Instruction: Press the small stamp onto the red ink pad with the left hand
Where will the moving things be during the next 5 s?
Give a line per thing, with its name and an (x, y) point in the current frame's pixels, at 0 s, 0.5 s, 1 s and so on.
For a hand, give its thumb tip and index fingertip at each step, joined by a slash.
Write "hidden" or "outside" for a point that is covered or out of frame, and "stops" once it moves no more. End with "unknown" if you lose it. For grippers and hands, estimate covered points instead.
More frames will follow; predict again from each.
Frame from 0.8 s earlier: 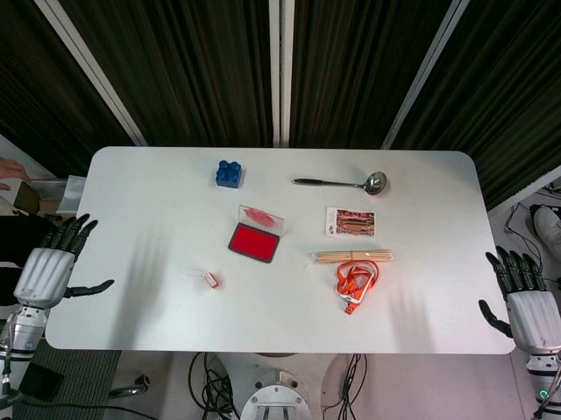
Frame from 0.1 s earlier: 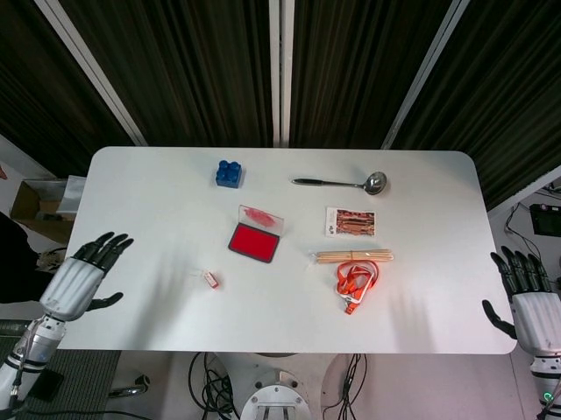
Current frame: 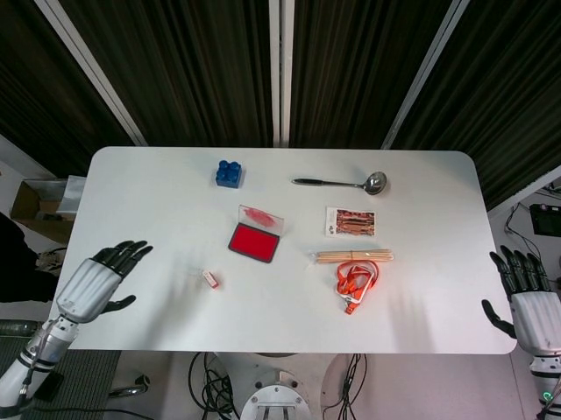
small white and red stamp: (210, 279) (210, 279) (210, 279) (210, 279) (210, 279) (210, 279) (211, 279) (213, 275) (234, 248) (250, 239) (252, 237)
left robot hand: (135, 297)/(153, 248) (168, 297)/(191, 260) (197, 294)/(223, 271) (206, 288)/(225, 271) (211, 284)/(225, 271) (211, 283)/(224, 271) (211, 283)/(224, 271) (212, 279)/(224, 265) (235, 252)/(243, 238) (252, 244)/(261, 231) (254, 242)/(264, 228)

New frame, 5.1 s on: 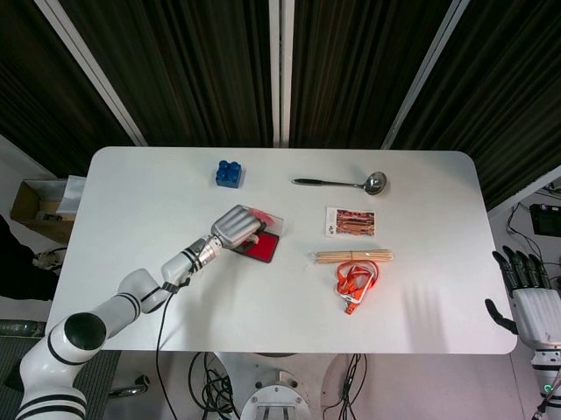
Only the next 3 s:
small white and red stamp: (252, 237) (252, 235) (229, 250) (194, 271) stops
left robot hand: (253, 242)/(264, 228) (253, 241)/(264, 225) (231, 255)/(239, 240) (195, 276)/(203, 262) stops

